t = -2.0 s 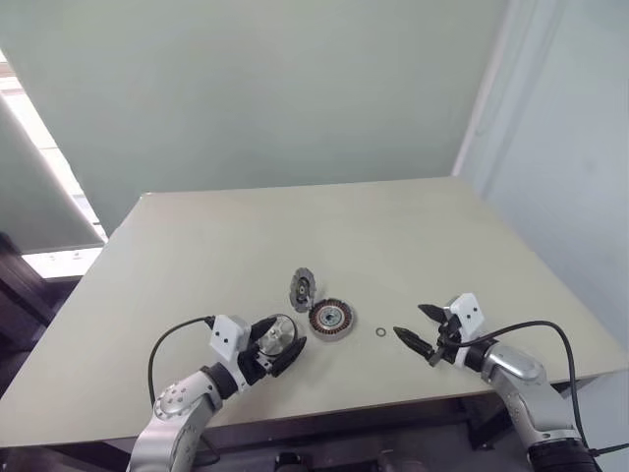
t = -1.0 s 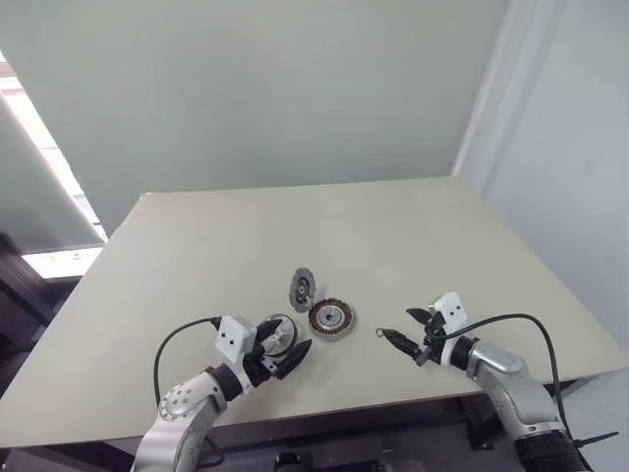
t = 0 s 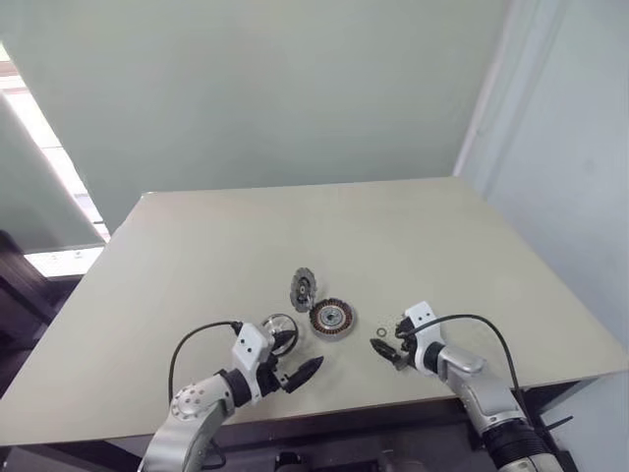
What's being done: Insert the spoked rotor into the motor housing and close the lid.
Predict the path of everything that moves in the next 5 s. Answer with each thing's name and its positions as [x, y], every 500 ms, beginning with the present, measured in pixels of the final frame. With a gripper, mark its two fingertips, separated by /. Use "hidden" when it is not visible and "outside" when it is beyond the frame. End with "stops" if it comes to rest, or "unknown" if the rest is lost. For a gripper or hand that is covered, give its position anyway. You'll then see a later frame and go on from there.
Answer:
small metal ring washer: [380, 332] [380, 332] [380, 332] [375, 328] [356, 309] [336, 310] [333, 313] [330, 315] stops
left gripper: [296, 332]/[323, 357] [303, 342]/[327, 372] [304, 345]/[330, 374] [303, 344]/[328, 374] [295, 341]/[322, 368] [291, 338]/[317, 364] [289, 337]/[316, 362] stops
right gripper: [370, 339]/[397, 324] [368, 339]/[395, 324] [368, 337]/[390, 325] [371, 330]/[378, 325] [353, 311]/[359, 305] [333, 312]/[340, 307] [330, 314]/[336, 309] [327, 316]/[333, 312] stops

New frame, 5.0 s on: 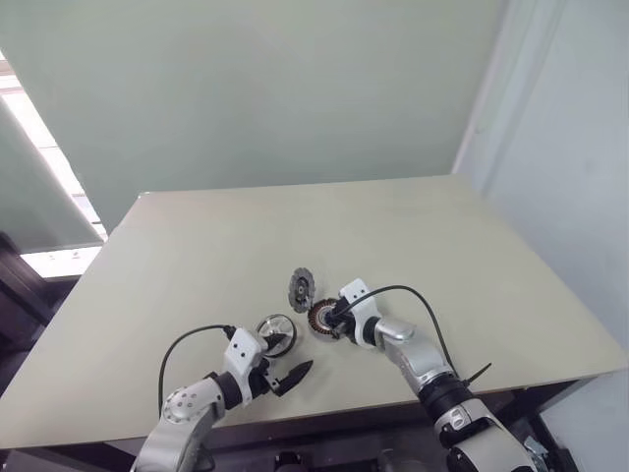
spoked rotor: [276, 335] [276, 335] [276, 335] [276, 335] [276, 335] [276, 335] [276, 335] [278, 331] [277, 330] [289, 324] [309, 316]
left gripper: [286, 335]/[313, 360] [286, 335]/[313, 360] [286, 334]/[313, 359] [286, 334]/[313, 359] [286, 334]/[313, 359] [288, 343]/[308, 355] [290, 350]/[302, 346] [281, 323]/[291, 322] [277, 322]/[282, 325] [287, 320]/[291, 323] [304, 313]/[310, 315]
right gripper: [325, 319]/[331, 314] [325, 319]/[331, 314] [312, 325]/[334, 304] [317, 314]/[325, 308] [324, 319]/[329, 314] [325, 316]/[330, 311] [326, 312]/[330, 308] [329, 310]/[333, 306] [335, 307]/[339, 303] [346, 311]/[350, 308] [362, 317]/[366, 314]

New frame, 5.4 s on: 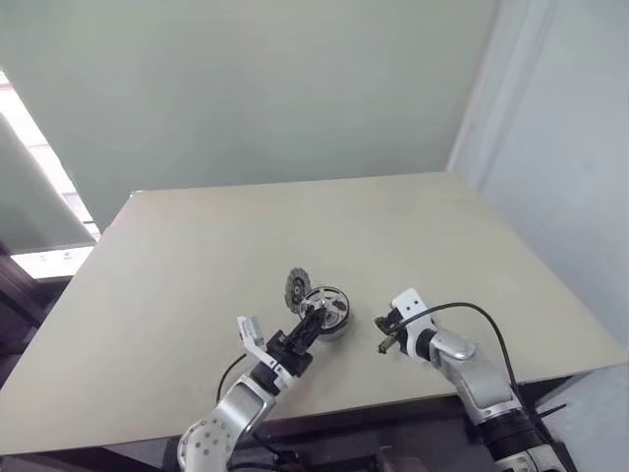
left gripper: [318, 308]/[325, 309] [319, 307]/[325, 308] [324, 308]/[329, 311] [328, 309]/[333, 313] [330, 307]/[336, 310] [329, 302]/[337, 305] [320, 295]/[334, 295] [302, 307]/[325, 307] [332, 306]/[341, 309] [329, 306]/[338, 308] [296, 315]/[313, 318]

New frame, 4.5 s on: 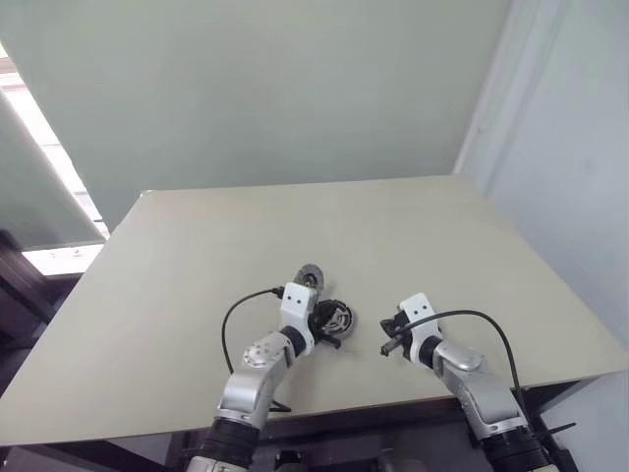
left gripper: [329, 306]/[338, 308] [296, 315]/[313, 318] [260, 319]/[293, 320] [259, 317]/[292, 318] [269, 324]/[288, 324] [273, 323]/[282, 323] [277, 320]/[280, 321] [278, 320]/[282, 321] [280, 319]/[283, 321] [283, 323]/[286, 324] [286, 327]/[289, 329]
right gripper: [380, 323]/[383, 320] [376, 324]/[379, 321] [356, 336]/[360, 332] [343, 351]/[357, 326] [334, 357]/[354, 317] [342, 355]/[355, 315] [343, 350]/[354, 311] [340, 357]/[352, 311] [336, 363]/[351, 311] [337, 353]/[348, 311] [336, 340]/[345, 312]

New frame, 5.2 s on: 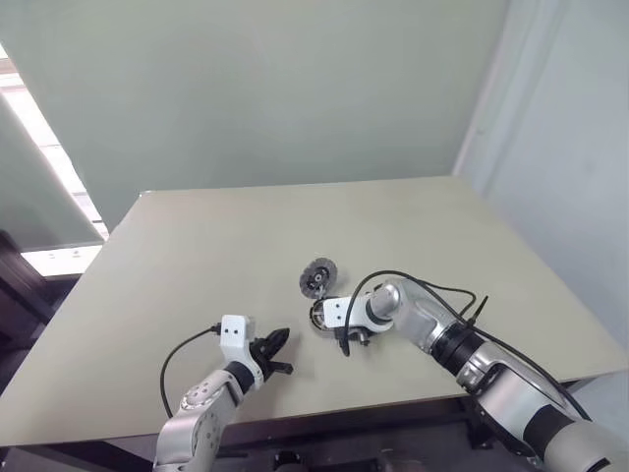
spoked rotor: [331, 315] [338, 309] [335, 312] [332, 319] [332, 320] hidden hidden hidden [330, 332] [335, 335] [339, 337]
motor housing with copper coils: [332, 317] [338, 312] [336, 314] [333, 322] [333, 323] [333, 323] [334, 327] [333, 330] [330, 334] [335, 337] [339, 339]
round grey motor lid: [317, 278] [346, 274] [343, 276] [344, 282] [344, 283] [344, 283] [340, 284] [346, 289] [352, 296] [362, 302] [372, 309]
left gripper: [287, 328]/[290, 330] [289, 327]/[292, 329] [291, 325]/[294, 327] [292, 325]/[294, 327] [290, 325]/[293, 327] [291, 323]/[294, 324] [291, 323]/[294, 324] [290, 322]/[293, 324] [289, 322]/[292, 324] [284, 320]/[287, 322] [279, 318]/[282, 320]
right gripper: [336, 335]/[344, 313] [336, 325]/[340, 319] [333, 326]/[337, 320] [328, 331]/[331, 324] [329, 339]/[332, 325] [330, 355]/[336, 319] [329, 340]/[332, 332] [324, 340]/[328, 333] [319, 341]/[324, 335] [323, 343]/[328, 337] [326, 344]/[332, 339]

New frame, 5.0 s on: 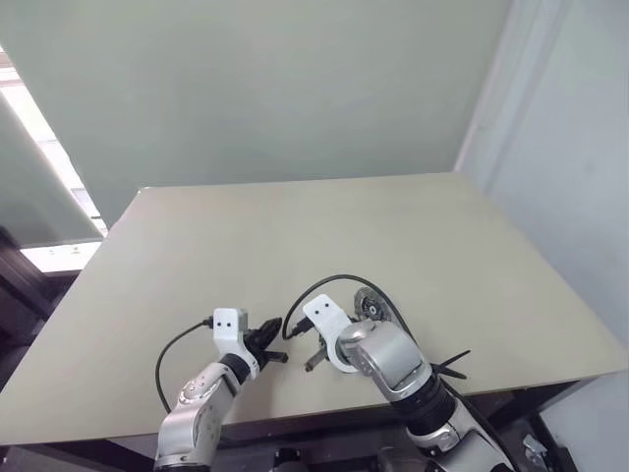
round grey motor lid: [372, 309] [374, 311] [363, 314] [358, 316] hidden [354, 324] [337, 334] [336, 338] [336, 340] stops
left gripper: [279, 318]/[282, 320] [281, 318]/[284, 320] [282, 319]/[285, 321] [275, 325]/[278, 327] [280, 333]/[283, 335] [284, 333]/[287, 335] [286, 331]/[289, 333] [288, 330]/[291, 332] [288, 331]/[291, 333] [287, 333]/[290, 335] [285, 336]/[288, 338]
right gripper: [326, 344]/[332, 339] [327, 344]/[334, 339] [298, 365]/[336, 333] [267, 370]/[300, 331] [298, 334]/[322, 303] [348, 317]/[367, 293] [337, 326]/[354, 298] [338, 333]/[351, 300] [339, 344]/[345, 310] [339, 353]/[342, 317] [338, 361]/[338, 324]

